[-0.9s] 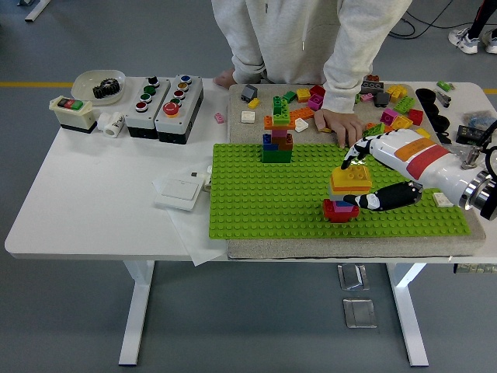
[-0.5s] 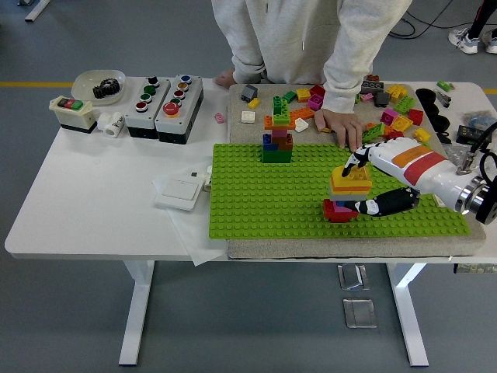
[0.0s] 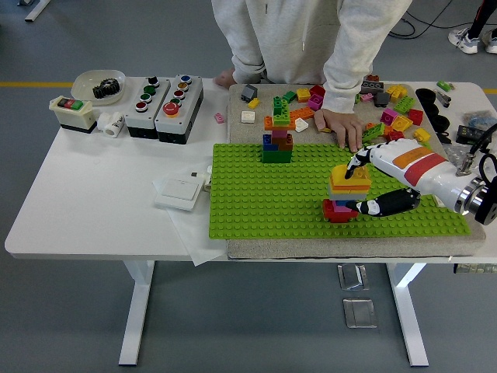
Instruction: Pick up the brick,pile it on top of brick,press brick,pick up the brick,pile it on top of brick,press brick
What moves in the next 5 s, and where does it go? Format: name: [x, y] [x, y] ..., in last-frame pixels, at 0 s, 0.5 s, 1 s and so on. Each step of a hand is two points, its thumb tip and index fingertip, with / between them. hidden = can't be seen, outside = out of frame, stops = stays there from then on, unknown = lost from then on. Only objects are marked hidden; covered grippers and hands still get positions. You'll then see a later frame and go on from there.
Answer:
white five-fingered robot hand: [346, 204]/[346, 178] [346, 204]/[346, 179] [346, 206]/[346, 180] [346, 206]/[347, 182] [348, 197]/[350, 172] [347, 200]/[345, 170] [348, 205]/[345, 173] [350, 207]/[345, 175] [350, 209]/[346, 177] [349, 212]/[345, 178] [348, 215]/[342, 180]
human hand on the left: [232, 84]/[214, 81] [232, 84]/[214, 81] [232, 84]/[214, 81] [229, 78]/[212, 81] [113, 36]/[101, 39] [23, 72]/[16, 77] outside outside outside outside outside
human hand on the right: [321, 129]/[342, 148] [321, 129]/[342, 148] [321, 129]/[342, 148] [315, 128]/[340, 143] [284, 48]/[301, 55] outside outside outside outside outside outside

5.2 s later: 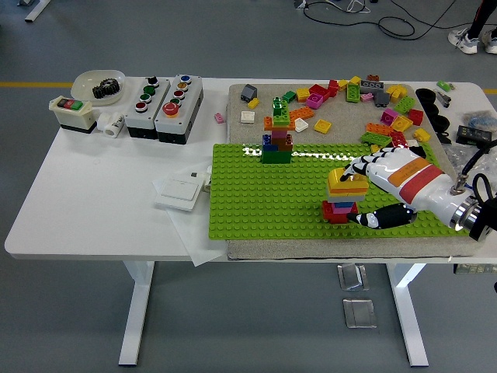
white five-fingered robot hand: [347, 216]/[342, 180] [347, 214]/[342, 180] [350, 203]/[348, 172] [360, 189]/[360, 153] [405, 130]/[410, 85] [489, 104]/[463, 73] [494, 120]/[471, 84] [494, 131]/[473, 92] [495, 131]/[474, 92] outside outside

